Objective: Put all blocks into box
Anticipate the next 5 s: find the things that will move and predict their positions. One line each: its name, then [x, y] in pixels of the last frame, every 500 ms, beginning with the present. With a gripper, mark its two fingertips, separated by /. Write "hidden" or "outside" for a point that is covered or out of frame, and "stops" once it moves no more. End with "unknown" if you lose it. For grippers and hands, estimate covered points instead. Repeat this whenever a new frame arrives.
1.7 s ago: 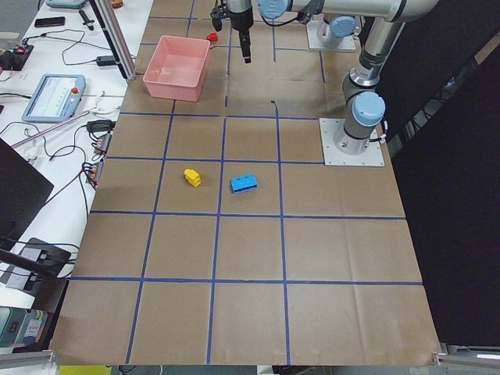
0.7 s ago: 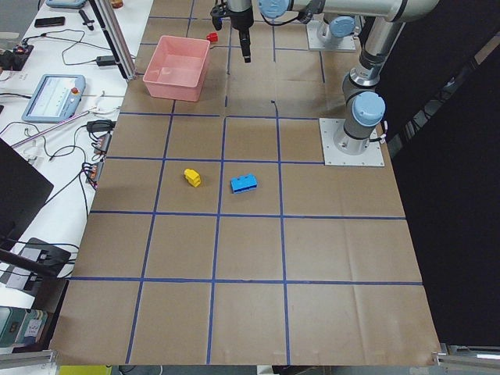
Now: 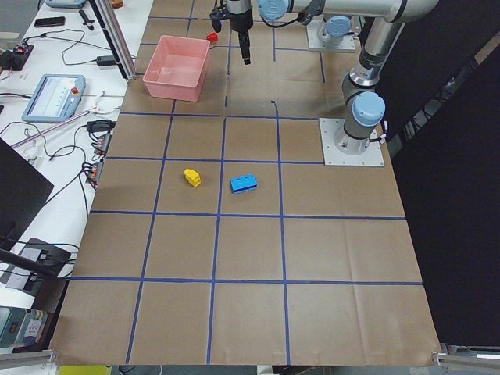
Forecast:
robot's left gripper: [248, 65]/[246, 49] [248, 65]/[247, 50] [248, 97]/[243, 79] [247, 146]/[239, 127] [240, 174]/[231, 156] [234, 189]/[225, 172] [233, 195]/[224, 177] [238, 193]/[229, 176] [243, 192]/[235, 175] [244, 192]/[235, 176] [244, 190]/[238, 179]
robot's right gripper: outside outside outside outside outside outside [242, 5]/outside [243, 8]/[251, 0] [244, 10]/[253, 3] stops

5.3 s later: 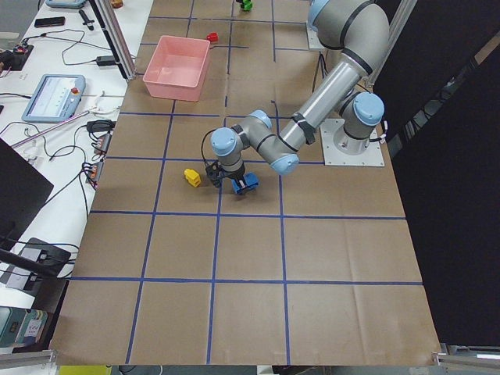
blue block: [245, 183] [227, 153] [209, 121] [191, 84] [173, 47] [173, 59] [173, 72] [173, 76] stops
green block: [246, 5] hidden hidden hidden hidden hidden hidden hidden hidden [200, 19] [200, 19]
robot's left gripper: [244, 190]/[238, 179] [231, 171]/[224, 160] [206, 119]/[198, 109] [191, 69]/[182, 59] [177, 54]/[168, 45] [175, 58]/[165, 48] [180, 64]/[169, 51] [182, 89]/[179, 74] [189, 123]/[196, 108] [196, 154]/[208, 140] [193, 164]/[207, 150]
robot's right gripper: [244, 8]/[250, 3] outside outside outside outside outside outside outside [184, 21]/[185, 16] [182, 35]/[183, 31] [182, 36]/[183, 31]

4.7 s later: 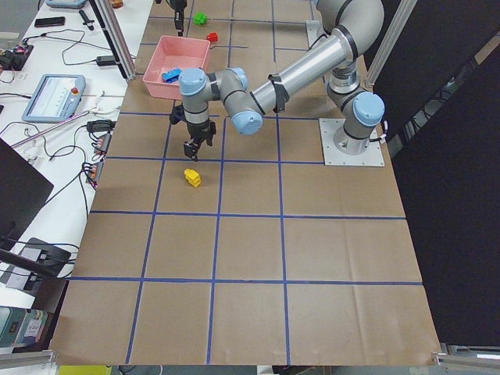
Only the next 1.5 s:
robot's left gripper: [196, 160]/[210, 146] [193, 162]/[205, 148] [193, 139]/[201, 124] [193, 114]/[197, 99]
robot's right gripper: [182, 36]/[183, 32] [182, 35]/[183, 28] [187, 14]/[191, 4] [207, 4]/outside

